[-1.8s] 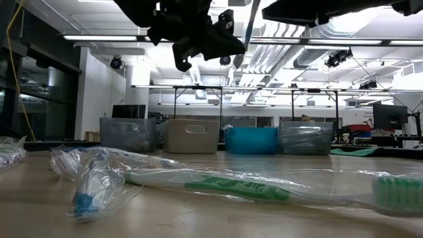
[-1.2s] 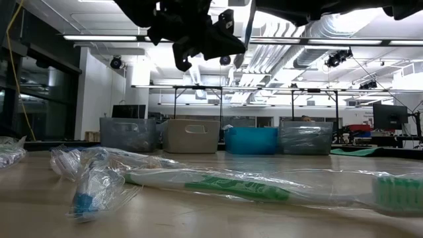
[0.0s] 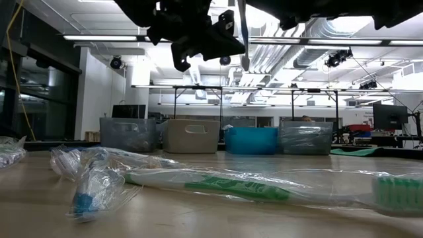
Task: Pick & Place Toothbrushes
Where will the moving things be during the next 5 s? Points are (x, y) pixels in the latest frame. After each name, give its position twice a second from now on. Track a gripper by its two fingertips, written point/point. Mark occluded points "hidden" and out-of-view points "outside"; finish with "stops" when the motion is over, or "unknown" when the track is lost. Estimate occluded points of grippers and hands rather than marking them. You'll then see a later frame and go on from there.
wrapped blue and white toothbrush: (244, 29) (245, 29) (245, 31) (246, 37) (249, 45) (253, 51) (249, 69) (239, 97) (243, 116) (244, 124) (245, 128)
robot's left gripper: (241, 53)/(241, 53) (241, 53)/(241, 53) (240, 54)/(240, 54) (240, 56)/(239, 56) (210, 59)/(203, 64) (194, 50)/(193, 52) (185, 64)/(184, 65) (184, 67)/(183, 68) stops
robot's right gripper: outside (253, 7)/(253, 11) (239, 16)/(238, 21) (239, 10)/(238, 11) (243, 31)/(243, 31) (243, 43)/(244, 43) (239, 59)/(240, 60) (231, 94)/(231, 94) (235, 119)/(236, 119) (241, 124)/(242, 125) (243, 133)/(244, 133)

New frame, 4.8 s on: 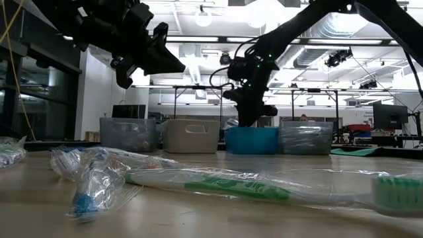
robot's right gripper: (242, 131)/(243, 131) (244, 133)/(245, 133) (240, 127)/(247, 129) (238, 119)/(245, 121) (239, 119)/(239, 119) (239, 131)/(239, 131) (240, 141)/(240, 141) (239, 126)/(239, 126) (244, 134)/(244, 134) (245, 116)/(245, 116) (257, 101)/(258, 101)

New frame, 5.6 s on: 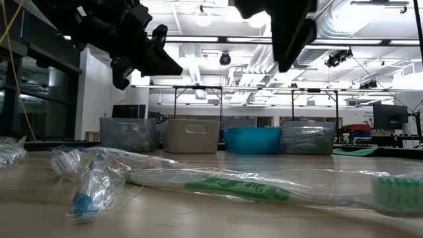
wrapped green and white toothbrush: (275, 189) (275, 189) (275, 189) (277, 189) (279, 186) (290, 160) (321, 100) (311, 88) (301, 75) (295, 74) (295, 90)
wrapped toothbrush with blue bristles: (96, 184) (96, 184) (96, 184) (96, 184) (96, 184) (81, 184) (44, 183) stops
robot's right gripper: (281, 65)/(285, 74) (307, 29)/(302, 55) (357, 71)/(330, 96) (354, 166)/(326, 162) (347, 209)/(324, 193) (384, 208)/(381, 207) (410, 98)/(409, 98) (382, 64)/(382, 64) (342, 67)/(342, 67) (301, 68)/(301, 68) (309, 86)/(309, 86)

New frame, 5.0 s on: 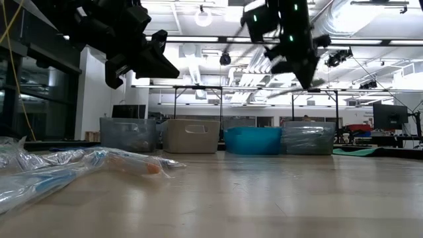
wrapped green and white toothbrush: (295, 90) (297, 100) (298, 111) (302, 119) (305, 127) (306, 129) (307, 128) (307, 128) (307, 130) stops
robot's right gripper: (309, 86)/(309, 86) (316, 100)/(316, 100) (310, 113)/(310, 113) (308, 122)/(308, 122) (311, 129)/(311, 129) (309, 132)/(314, 132) (304, 118)/(313, 119) (295, 124)/(295, 124) (297, 133)/(297, 133) (296, 114)/(296, 114) (301, 93)/(301, 93)

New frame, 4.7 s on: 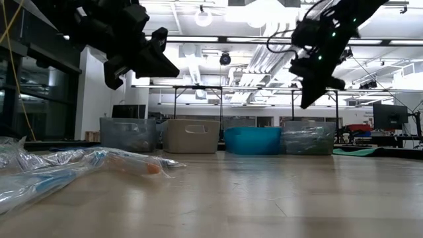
wrapped blue and white toothbrush: (135, 159) (135, 159) (135, 159) (135, 159) (135, 159) (135, 159) (135, 158) (135, 157) (152, 144) (189, 109) (211, 93)
robot's left gripper: (177, 73)/(176, 74) (171, 84)/(170, 85) (158, 99)/(155, 100) (147, 103)/(131, 108) (136, 124)/(116, 129) (126, 144)/(105, 147) (118, 149)/(96, 152) (111, 157)/(97, 159) (122, 149)/(120, 150) (169, 112)/(168, 112) (187, 95)/(187, 95)
robot's right gripper: (303, 109)/(303, 109) (303, 89)/(303, 89) (318, 62)/(318, 62) (324, 53)/(324, 53) (324, 53)/(324, 53) (324, 53)/(324, 53) (324, 53)/(324, 53) (324, 53)/(324, 53) (324, 53)/(324, 53) (321, 64)/(321, 64) (284, 53)/(284, 57)

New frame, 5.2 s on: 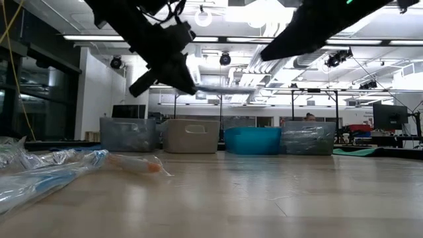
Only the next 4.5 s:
wrapped blue and white toothbrush: (217, 90) (220, 88) (220, 88) (220, 88) (220, 89) (228, 89) (238, 90) (246, 91) (249, 91) (248, 106)
robot's left gripper: (192, 91)/(192, 91) (196, 88)/(196, 89) (196, 88)/(196, 89) (196, 88)/(196, 89) (199, 86)/(196, 92) (198, 81)/(192, 91) (182, 73)/(176, 82) (167, 77)/(163, 86) (166, 87)/(163, 96) (169, 84)/(166, 92)
robot's right gripper: (263, 57)/(264, 59) (232, 86)/(237, 79) (219, 90)/(224, 85) (220, 90)/(222, 89) (219, 90)/(221, 89) (225, 98)/(227, 97) (237, 94)/(238, 93) (251, 88)/(253, 87) (253, 90)/(254, 90) (251, 106)/(252, 106)

